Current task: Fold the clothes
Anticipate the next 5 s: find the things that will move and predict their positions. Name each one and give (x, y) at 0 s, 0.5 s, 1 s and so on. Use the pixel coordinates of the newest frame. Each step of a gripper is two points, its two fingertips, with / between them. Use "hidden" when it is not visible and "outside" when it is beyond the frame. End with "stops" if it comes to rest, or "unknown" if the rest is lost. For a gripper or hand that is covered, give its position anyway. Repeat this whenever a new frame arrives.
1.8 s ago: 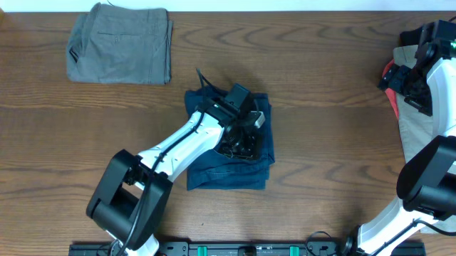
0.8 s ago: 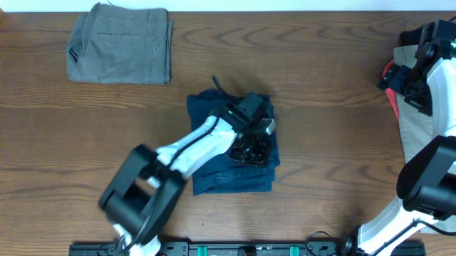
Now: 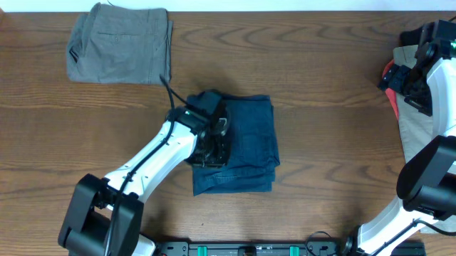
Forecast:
folded navy blue shorts: (233, 143) (230, 145) (228, 145) (225, 145) (223, 145) (223, 145) (222, 147) (221, 150) stops
robot's left gripper: (220, 162)/(221, 162) (201, 173)/(202, 173) (201, 143)/(201, 143) (202, 123)/(202, 123) (191, 120)/(192, 120) (188, 133)/(188, 133) (201, 160)/(201, 160) (194, 167)/(194, 167) (192, 177)/(192, 177) (190, 188)/(191, 188) (194, 153)/(194, 153)

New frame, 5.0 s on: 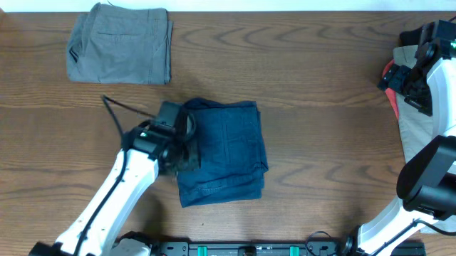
folded navy blue shorts: (220, 152) (220, 152) (220, 152) (220, 152) (220, 152) (220, 152) (220, 152) (220, 152) (220, 152) (223, 151) (220, 140)
robot's left gripper: (194, 153)/(194, 153) (209, 112)/(210, 112) (214, 109)/(214, 109) (225, 91)/(225, 92) (239, 109)/(240, 109) (241, 108)/(242, 108) (219, 102)/(232, 103) (151, 139)/(182, 130) (160, 156)/(189, 149) (174, 154)/(200, 150) (193, 150)/(194, 150)

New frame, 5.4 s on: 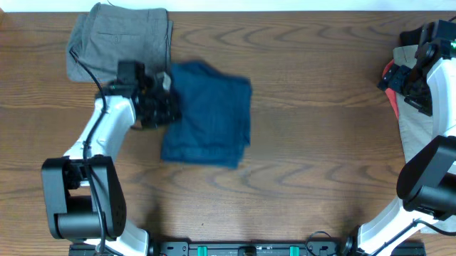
folded navy blue shorts: (207, 115) (182, 78) (174, 53) (163, 43) (148, 42) (142, 40) (142, 41) (139, 41) (136, 41) (133, 41) (132, 41)
robot's left gripper: (179, 112)/(179, 112) (159, 65)/(159, 65) (158, 42)/(158, 42) (152, 32)/(153, 32) (132, 29)/(133, 30) (125, 21)/(126, 22) (119, 31)/(120, 31) (103, 24)/(104, 24) (105, 33)/(106, 34) (65, 36)/(99, 43) (91, 36)/(99, 38)

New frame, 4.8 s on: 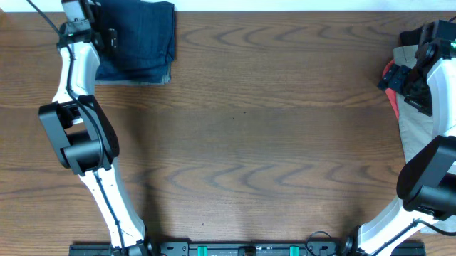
robot's left gripper: (72, 34)/(105, 41) (94, 43)/(95, 43) (91, 61)/(92, 62) (84, 30)/(84, 30) (75, 60)/(121, 55) (95, 95)/(138, 82) (97, 99)/(140, 86) (118, 105)/(160, 96) (125, 156)/(163, 149) (114, 155)/(149, 145) (112, 145)/(146, 135)

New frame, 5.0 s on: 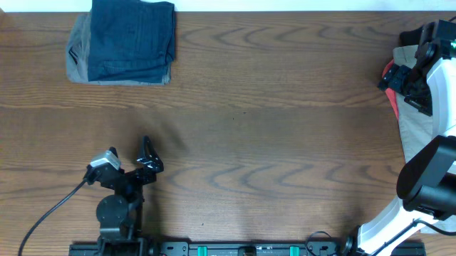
robot's right gripper: (386, 90)/(420, 108) (386, 90)/(420, 108) (386, 90)/(420, 108) (386, 90)/(420, 108) (386, 90)/(420, 108) (387, 79)/(423, 97) (399, 64)/(447, 85) (440, 113)/outside (392, 116)/(438, 129) (349, 135)/(387, 137) (334, 137)/(368, 134)

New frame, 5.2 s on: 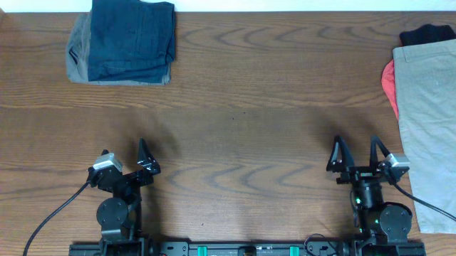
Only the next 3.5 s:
robot's right gripper: (339, 136)/(372, 136) (345, 137)/(378, 144) (338, 140)/(373, 144) stops

